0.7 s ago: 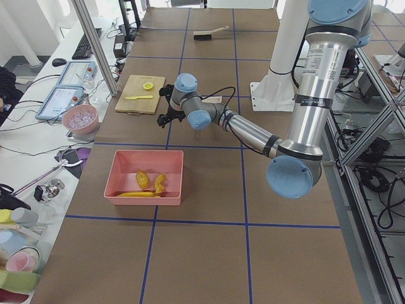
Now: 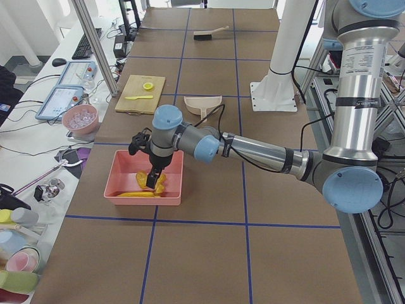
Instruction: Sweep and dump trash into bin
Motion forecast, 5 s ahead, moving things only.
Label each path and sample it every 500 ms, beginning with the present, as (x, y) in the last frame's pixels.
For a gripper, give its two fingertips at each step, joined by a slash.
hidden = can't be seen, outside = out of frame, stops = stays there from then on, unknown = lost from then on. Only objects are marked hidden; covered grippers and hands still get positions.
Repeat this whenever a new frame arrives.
robot's left gripper: (152, 188)/(161, 170) (168, 222)/(169, 198) (176, 229)/(177, 204) (182, 233)/(187, 208) stops

